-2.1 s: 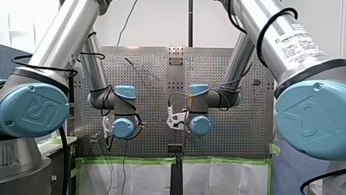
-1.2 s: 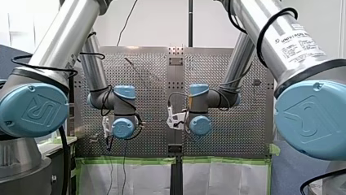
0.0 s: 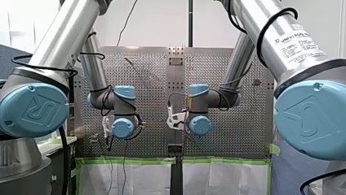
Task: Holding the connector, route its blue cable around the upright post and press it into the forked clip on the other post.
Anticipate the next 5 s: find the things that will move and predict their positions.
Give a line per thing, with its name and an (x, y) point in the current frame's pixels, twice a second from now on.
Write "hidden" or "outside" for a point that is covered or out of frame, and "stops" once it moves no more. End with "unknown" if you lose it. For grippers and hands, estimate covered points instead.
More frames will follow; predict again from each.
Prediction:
robot's right gripper: (185, 115) (185, 115) (185, 115) (185, 115) (186, 115) (186, 115) (185, 115) (186, 115) (181, 123) stops

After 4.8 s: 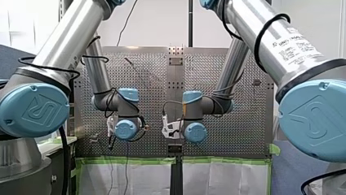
blue cable with connector: (129, 155) (129, 155) (126, 148) (123, 138) (124, 129) (123, 122) (123, 119) (122, 115) (122, 112) (123, 114) (124, 116)
robot's left gripper: (140, 121) (140, 121) (138, 112) (128, 100) (125, 83) (118, 66) (117, 57) (117, 53) (110, 55) (115, 61) (119, 69)
robot's right gripper: (181, 124) (181, 124) (171, 115) (182, 90) (177, 79) (169, 69) (168, 60) (168, 48) (168, 52) (167, 57) (170, 63)

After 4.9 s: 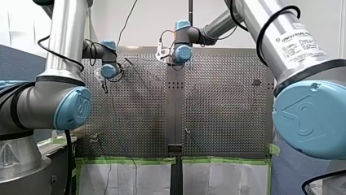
blue cable with connector: (124, 116) (127, 118) (129, 119) (131, 121) (134, 122) (136, 122) (138, 120) (139, 119) stops
robot's left gripper: (118, 68) (119, 79) (119, 82) (119, 82) (121, 82) stops
robot's right gripper: (170, 61) (171, 74) (174, 86) (182, 95) (193, 103) (199, 111) (204, 130) (214, 148) (214, 144) (214, 149) (216, 162)

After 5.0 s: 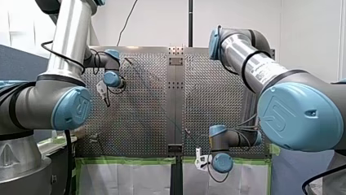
robot's left gripper: (121, 84) (121, 84) (120, 85) (122, 89) (123, 89) (122, 91) (118, 97) (111, 96) (104, 86) (104, 66) (106, 43)
robot's right gripper: (216, 162) (218, 168) (219, 154) stops

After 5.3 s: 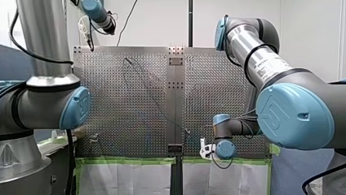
robot's left gripper: (111, 30) (117, 38) (117, 45) (116, 43) (114, 44) (112, 49) (111, 49) (117, 51) (130, 54) (136, 58) (136, 61)

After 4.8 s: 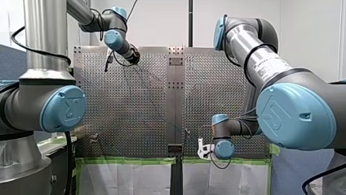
robot's left gripper: (137, 60) (136, 63) (137, 65) (139, 59) (138, 57) (139, 53) (139, 50) (137, 47) (137, 53) (139, 58) (142, 61)

